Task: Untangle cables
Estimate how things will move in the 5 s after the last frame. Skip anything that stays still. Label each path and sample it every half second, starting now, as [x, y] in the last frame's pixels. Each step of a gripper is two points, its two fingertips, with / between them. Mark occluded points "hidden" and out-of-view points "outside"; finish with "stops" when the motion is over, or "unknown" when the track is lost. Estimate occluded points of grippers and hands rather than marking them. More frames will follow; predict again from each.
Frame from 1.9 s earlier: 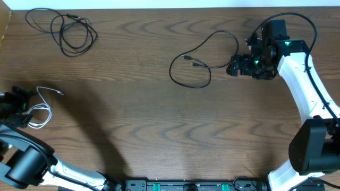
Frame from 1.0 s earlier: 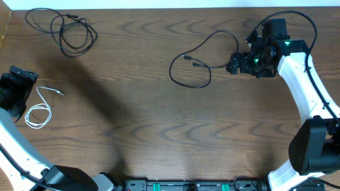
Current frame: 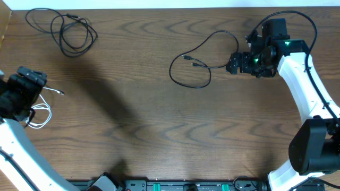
robot's left gripper: [31, 98]/[44, 74] [48, 91]/[67, 70] [66, 84]/[88, 68] [97, 61]/[124, 52] [134, 53]/[159, 49] [161, 46]/[186, 48] [173, 41]/[195, 49] [192, 55]/[208, 70] [195, 53]/[209, 69] [196, 52]/[206, 68] [199, 63]/[199, 64]
robot's right gripper: [227, 68]/[250, 70] [227, 68]/[250, 70] [227, 69]/[250, 71] [227, 73]/[250, 76] stops

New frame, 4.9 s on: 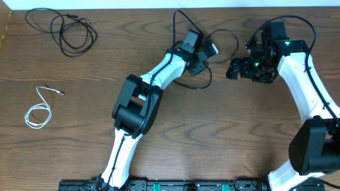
short black cable: [204, 59] [185, 63] [163, 68] [134, 74] [84, 78] [57, 78] [57, 78] [58, 80] [59, 82] [61, 84] [65, 85]
robot's left gripper: [199, 62]/[200, 64] [183, 60]/[183, 61] [144, 29]/[145, 30] [60, 35]/[61, 35] outside [39, 48]/[41, 47] [66, 82]/[67, 82] [69, 85]/[70, 84] [55, 82]/[55, 82] [56, 110]/[56, 109] [48, 121]/[62, 98]

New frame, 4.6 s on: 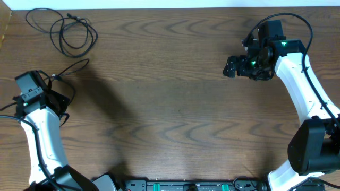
short black cable: [62, 84] [66, 85] [70, 86] stops
white cable: hidden hidden hidden [39, 115] [38, 116] [36, 118] [28, 122] [19, 126] [13, 130] [15, 133] [15, 134]
robot's left gripper: [56, 111]/[56, 110] [48, 120]/[62, 98] [36, 131]/[43, 107] [34, 135]/[38, 113] [37, 141]/[39, 125] [36, 143]/[38, 128] [17, 150]/[19, 135] outside [6, 155]/[7, 138] outside [6, 156]/[9, 129]
robot's right gripper: [224, 72]/[248, 75] [224, 72]/[247, 74] [224, 71]/[247, 74] [224, 74]/[247, 76] [223, 80]/[246, 83] stops

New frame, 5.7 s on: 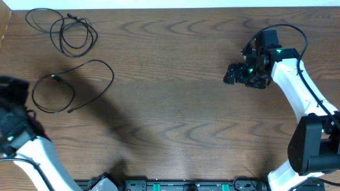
robot's left gripper: [0, 103]/[11, 75] [45, 73]/[64, 54] [61, 84]/[80, 65] [66, 86]/[83, 68] stops
robot's right gripper: [224, 80]/[245, 83] [223, 83]/[246, 86] [234, 77]/[261, 76] [242, 84]/[272, 82] [243, 83]/[272, 81] [243, 83]/[273, 81] [244, 76]/[274, 74] [248, 71]/[279, 69] [258, 52]/[292, 50] [271, 41]/[311, 37] [268, 80]/[306, 77]

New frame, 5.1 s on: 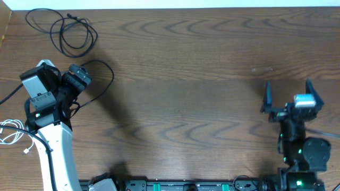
robot's left gripper: [68, 88]/[85, 69] [68, 88]/[85, 69] [68, 88]/[85, 69] [68, 88]/[85, 69] [69, 89]/[86, 70] [65, 81]/[88, 66] [80, 90]/[109, 86] [94, 108]/[122, 106] stops
robot's right gripper: [267, 85]/[304, 82] [259, 102]/[293, 100] [255, 107]/[286, 105] stops

